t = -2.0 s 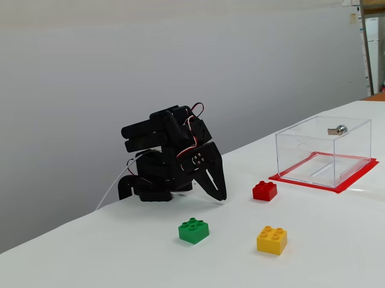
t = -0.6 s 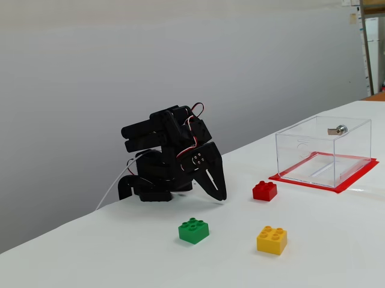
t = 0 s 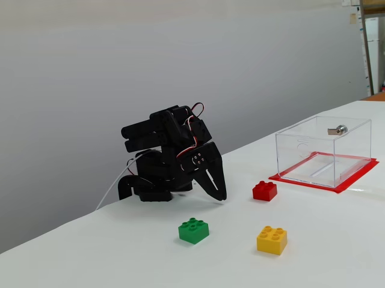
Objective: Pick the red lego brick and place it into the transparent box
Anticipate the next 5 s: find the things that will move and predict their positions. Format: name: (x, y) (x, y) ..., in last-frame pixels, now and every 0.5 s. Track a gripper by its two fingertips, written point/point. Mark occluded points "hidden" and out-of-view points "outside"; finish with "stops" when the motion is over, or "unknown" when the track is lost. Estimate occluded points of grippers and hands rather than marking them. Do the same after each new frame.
gripper: (221, 200)/(221, 200) (221, 200)/(221, 200) (221, 200)/(221, 200) (217, 202)/(217, 202) (227, 191)/(227, 191) (239, 177)/(239, 177) (252, 174)/(252, 175) (261, 173)/(249, 187) (268, 167)/(257, 183) (269, 177)/(259, 193) (269, 187)/(259, 203)

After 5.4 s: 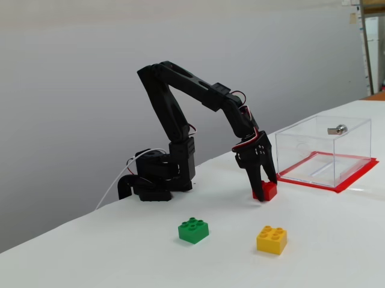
red lego brick: (265, 191) (266, 189) (268, 186) (271, 175) (285, 138) (296, 109) (301, 97) (311, 101) (313, 129) (316, 156) (316, 161)
gripper: (273, 187)/(263, 203) (274, 187)/(264, 203) (275, 188)/(270, 195) (278, 174)/(275, 181) (290, 145)/(290, 151) (304, 109)/(305, 113) (298, 103)/(302, 106) (310, 102)/(316, 105) (310, 111)/(316, 114) (309, 113)/(321, 118) (313, 105)/(313, 105)

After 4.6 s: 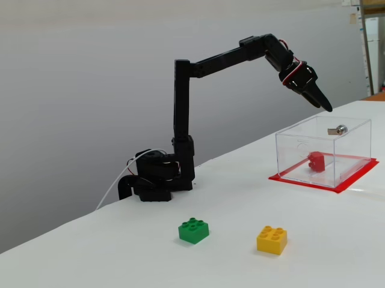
gripper: (309, 113)/(321, 118) (315, 97)/(315, 97) (299, 101)/(299, 101) (267, 109)/(267, 109) (244, 140)/(244, 140) (237, 171)/(237, 171) (239, 191)/(239, 191) (238, 198)/(238, 198) (218, 201)/(218, 201) stops

